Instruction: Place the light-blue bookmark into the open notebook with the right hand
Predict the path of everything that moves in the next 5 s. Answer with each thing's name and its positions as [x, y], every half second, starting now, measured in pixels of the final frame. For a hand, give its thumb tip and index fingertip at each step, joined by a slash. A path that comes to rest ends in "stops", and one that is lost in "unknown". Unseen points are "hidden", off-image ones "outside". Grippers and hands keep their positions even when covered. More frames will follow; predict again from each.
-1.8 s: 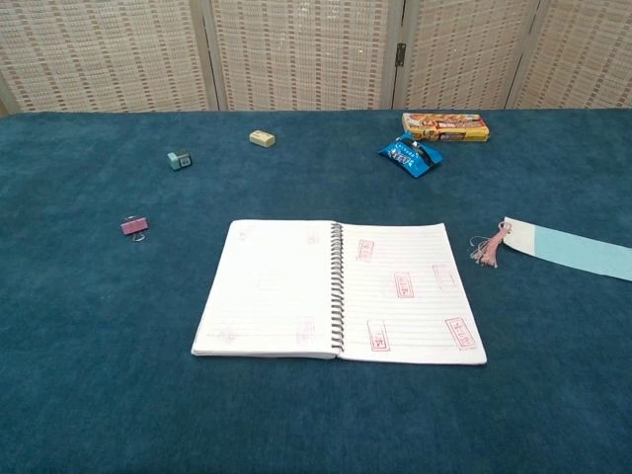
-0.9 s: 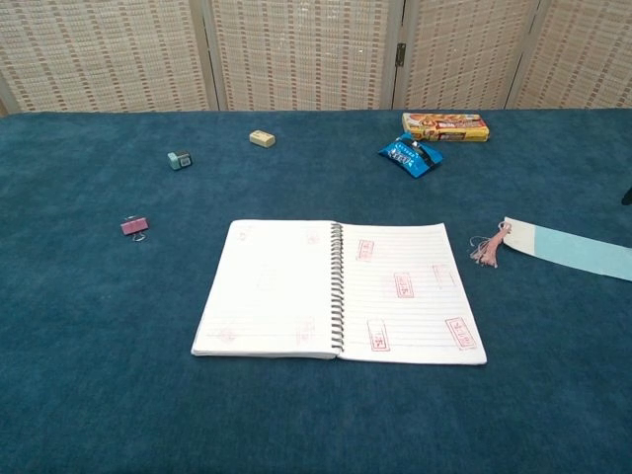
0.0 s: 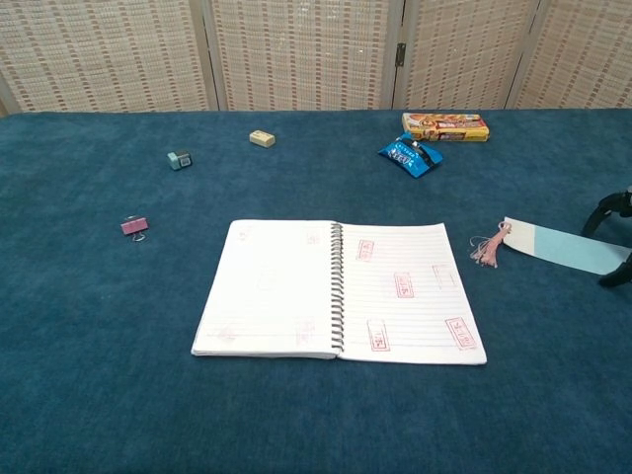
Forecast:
light-blue bookmark with pink tassel: [580, 252] [580, 252] [580, 252] [577, 245] [556, 225] [495, 217] [418, 265] [405, 316] [421, 297] [396, 289] [377, 283]
right robot hand: [600, 282]/[585, 234] [596, 282]/[583, 236] [595, 277]/[586, 237] [591, 268]/[585, 232] [567, 246]/[552, 208] [510, 236]/[483, 195] [445, 281]/[404, 235] [438, 329]/[387, 283] [452, 295]/[395, 268] [425, 285]/[369, 262] [406, 280]/[351, 261]

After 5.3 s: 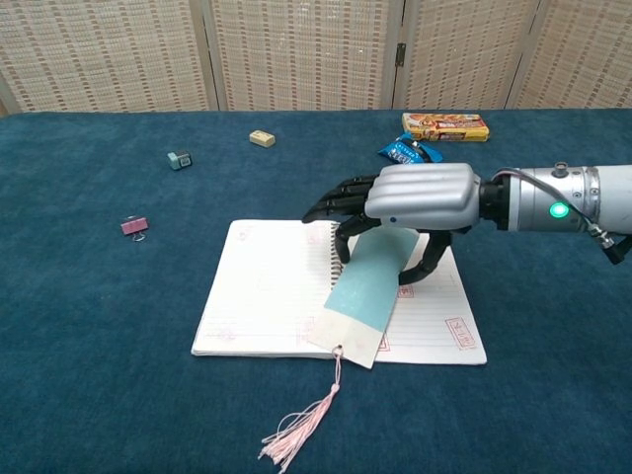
light-blue bookmark with pink tassel: [368, 280] [359, 277] [354, 279] [354, 279] [354, 279] [354, 279] [356, 279] [358, 279] [377, 282] [393, 281] [396, 283]
open spiral notebook: [338, 291] [338, 291] [338, 291] [338, 291] [338, 291] [338, 291] [338, 291] [338, 291] [343, 290] [358, 290] [358, 290]
right robot hand: [398, 279]/[345, 262] [397, 274]/[334, 248] [395, 272]/[315, 226] [384, 273]/[324, 227] [391, 292]/[325, 258] [372, 323]/[314, 293] [364, 335]/[309, 306] [355, 341]/[305, 313] [393, 345]/[339, 319] [416, 340]/[362, 319] [439, 352]/[383, 330]

